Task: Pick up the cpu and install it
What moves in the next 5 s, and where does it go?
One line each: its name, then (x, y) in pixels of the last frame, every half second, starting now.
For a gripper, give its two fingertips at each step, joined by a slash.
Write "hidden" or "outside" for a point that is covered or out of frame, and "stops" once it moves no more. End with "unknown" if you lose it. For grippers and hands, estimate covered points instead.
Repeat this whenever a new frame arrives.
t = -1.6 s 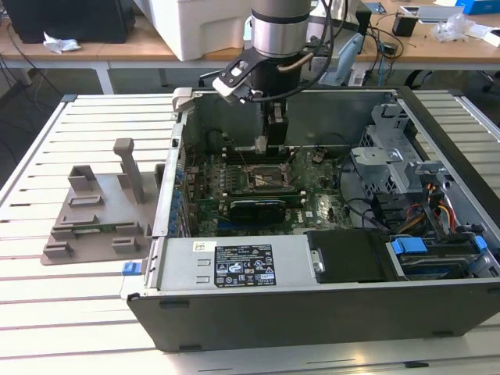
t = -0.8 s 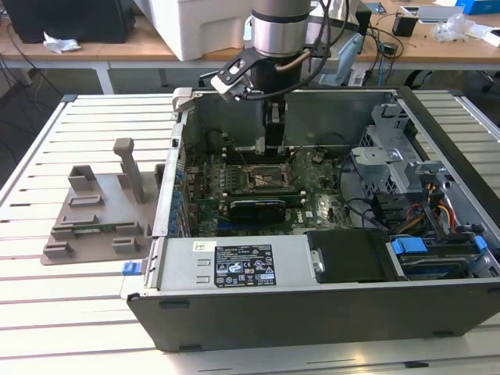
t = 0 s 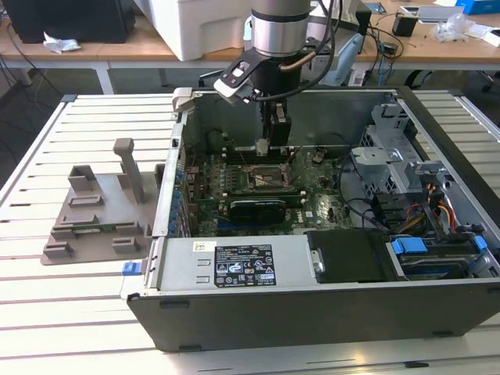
square silver CPU: (270, 148) (270, 150) (269, 152) (269, 156) (268, 161) (268, 166) (268, 170) (268, 174) stops
gripper: (272, 156)/(268, 141) (272, 158)/(268, 143) (271, 162)/(267, 146) (270, 164)/(267, 149) (270, 169)/(266, 154) (270, 175)/(266, 160) (270, 180)/(267, 164) (269, 183)/(266, 168) stops

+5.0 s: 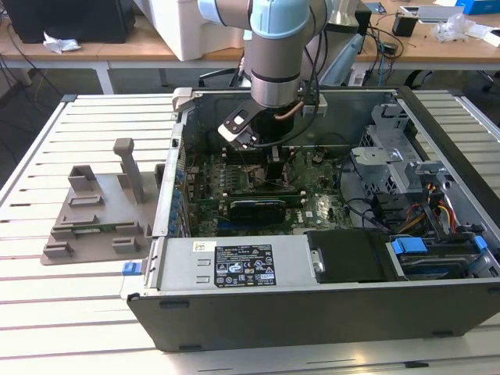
gripper: (269, 185)/(266, 170) (269, 186)/(266, 169) (270, 178)/(266, 160) (268, 175)/(267, 168) (266, 175)/(266, 175) (267, 177)/(267, 176) (271, 171)/(270, 170) (272, 156)/(272, 156) (274, 139)/(274, 139) stops

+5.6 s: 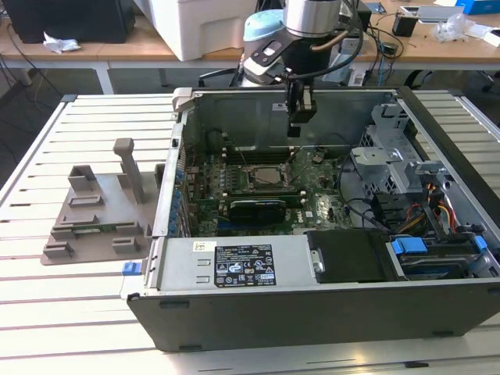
metal CPU socket retention bracket: (291, 160) (291, 160) (291, 160) (291, 160) (291, 160) (291, 160) (289, 160) (287, 160) (285, 159) (283, 159) (280, 162)
gripper: (289, 135)/(289, 135) (314, 134)/(314, 134) (317, 140)/(317, 140) (318, 145)/(318, 145) (318, 151)/(318, 150) (314, 154)/(314, 154) (306, 155)/(306, 155) (301, 155)/(301, 155) (298, 155)/(298, 155) (294, 156)/(294, 156) (289, 156)/(289, 156)

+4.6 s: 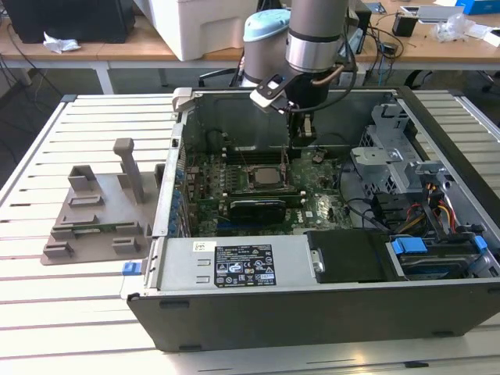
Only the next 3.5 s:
metal CPU socket retention bracket: (283, 159) (279, 162) (275, 166) (272, 169) (268, 172) (267, 173) stops
gripper: (293, 156)/(292, 156) (288, 157)/(288, 156) (283, 161)/(282, 161) (272, 166)/(272, 166) (262, 172)/(262, 172) stops

